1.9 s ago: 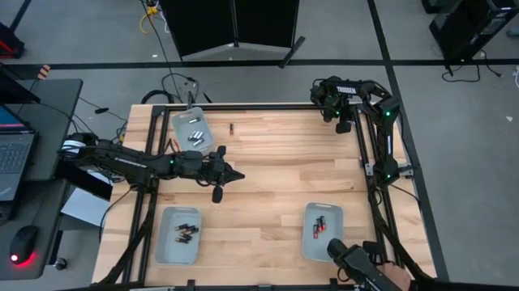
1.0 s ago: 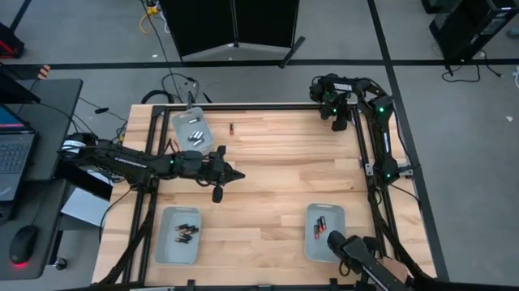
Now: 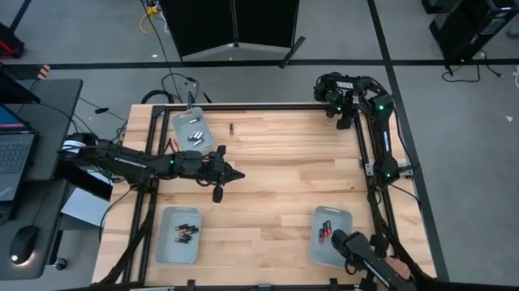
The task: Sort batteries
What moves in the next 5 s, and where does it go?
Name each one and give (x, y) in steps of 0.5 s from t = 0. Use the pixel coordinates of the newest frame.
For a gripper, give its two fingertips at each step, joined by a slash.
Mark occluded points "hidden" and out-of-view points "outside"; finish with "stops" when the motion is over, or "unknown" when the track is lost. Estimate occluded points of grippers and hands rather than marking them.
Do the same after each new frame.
robot's right gripper: (358, 119)/(358, 119) (356, 121)/(356, 121) (353, 122)/(353, 122) (353, 123)/(353, 123) (346, 122)/(346, 122) (354, 119)/(354, 119) (355, 120)/(355, 120) (345, 124)/(345, 124) (346, 114)/(346, 113) (344, 114)/(348, 110) (343, 121)/(344, 121)

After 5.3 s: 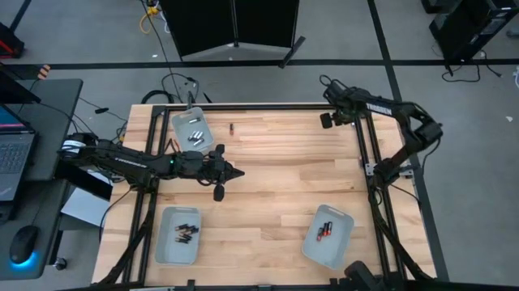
robot's right gripper: (339, 123)/(343, 122) (337, 126)/(338, 126) (338, 154)/(339, 153) (364, 201)/(364, 200) (357, 220)/(357, 220) (339, 188)/(339, 188) (356, 158)/(356, 158) (359, 156)/(359, 156) (364, 159)/(364, 159) (361, 161)/(361, 160) (342, 161)/(342, 161)

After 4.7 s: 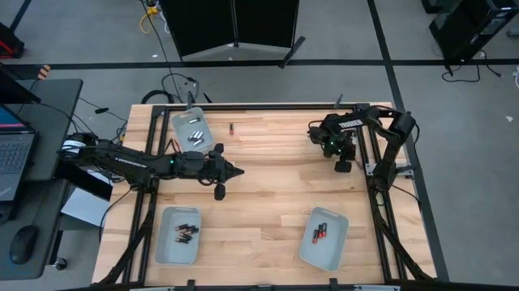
black and copper battery: (354, 137) hidden hidden hidden (273, 177) (271, 179) (270, 180) (270, 180) (270, 180) hidden hidden
robot's left gripper: (244, 172)/(244, 172) (243, 172)/(243, 173) (243, 173)/(243, 173) (244, 172)/(244, 172) (246, 172)/(246, 173) (260, 171)/(260, 178) (268, 175)/(268, 185) (274, 177)/(273, 186) (273, 179)/(273, 182) (272, 178)/(271, 181) (238, 195)/(238, 198)
robot's right gripper: (354, 161)/(354, 160) (339, 170)/(340, 169) (332, 185)/(338, 178) (331, 182)/(332, 180) (281, 179)/(281, 177) (268, 180)/(268, 178) (268, 182)/(268, 179) (268, 183)/(268, 180) (268, 183)/(268, 180) (268, 186)/(269, 174) (272, 183)/(274, 173)

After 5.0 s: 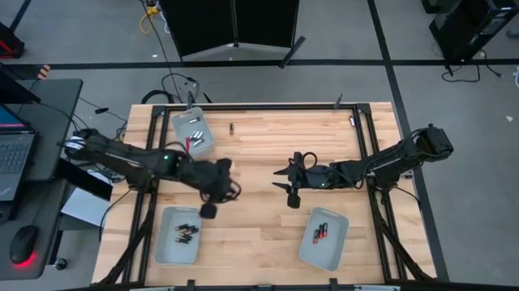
robot's left gripper: (238, 195)/(238, 198) (188, 220)/(188, 223) (184, 221)/(184, 224) (182, 219)/(183, 228) (214, 192)/(214, 193) (232, 143)/(232, 144) (231, 131)/(236, 134) (228, 130)/(234, 133) (233, 133)/(235, 135) (267, 153)/(268, 154) (276, 170)/(276, 172)
robot's right gripper: (272, 183)/(274, 173) (274, 182)/(275, 173) (273, 181)/(275, 172) (273, 181)/(275, 172) (273, 181)/(274, 172) (273, 181)/(274, 172) (273, 181)/(274, 172) (273, 181)/(274, 172) (277, 178)/(279, 169) (283, 179)/(285, 172) (284, 174)/(285, 165)

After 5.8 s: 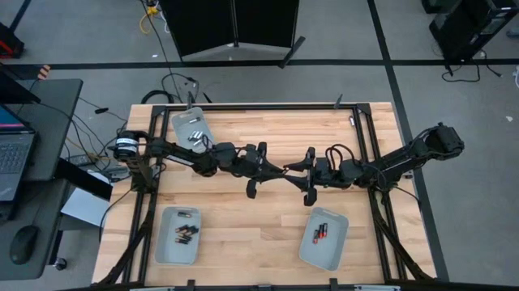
red and black battery: (285, 172) (286, 172) (285, 173) (288, 188) hidden hidden hidden hidden hidden (330, 234) (330, 234)
robot's left gripper: (283, 173)/(283, 175) (285, 174)/(284, 176) (285, 172)/(284, 178) (277, 170)/(276, 177) (254, 165)/(253, 172) stops
robot's right gripper: (283, 176)/(283, 167) (283, 175)/(283, 168) (283, 176)/(283, 173) (282, 184)/(282, 180) (301, 231)/(301, 228) (316, 228)/(317, 225) (305, 232)/(306, 229) (318, 236)/(320, 233) (330, 229)/(332, 226) (322, 235)/(325, 227) (304, 206)/(305, 205)

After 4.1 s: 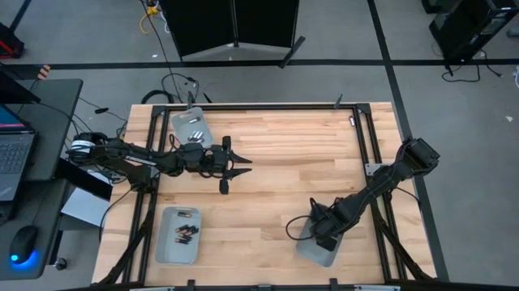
gray plastic tray: (321, 235) (321, 235) (322, 236) (328, 238) (335, 250) stops
red and black battery: hidden (330, 234) (330, 234) (336, 238) (348, 251) (349, 250) (351, 248) (351, 247) hidden hidden hidden
robot's right gripper: (330, 230)/(332, 227) (320, 233)/(322, 225) (303, 202)/(303, 202) (319, 214)/(319, 213) (324, 220)/(324, 220) (323, 147)/(324, 147) (344, 129)/(344, 129) (344, 116)/(344, 115) (338, 99)/(338, 99) (348, 115)/(348, 115) (342, 114)/(342, 114)

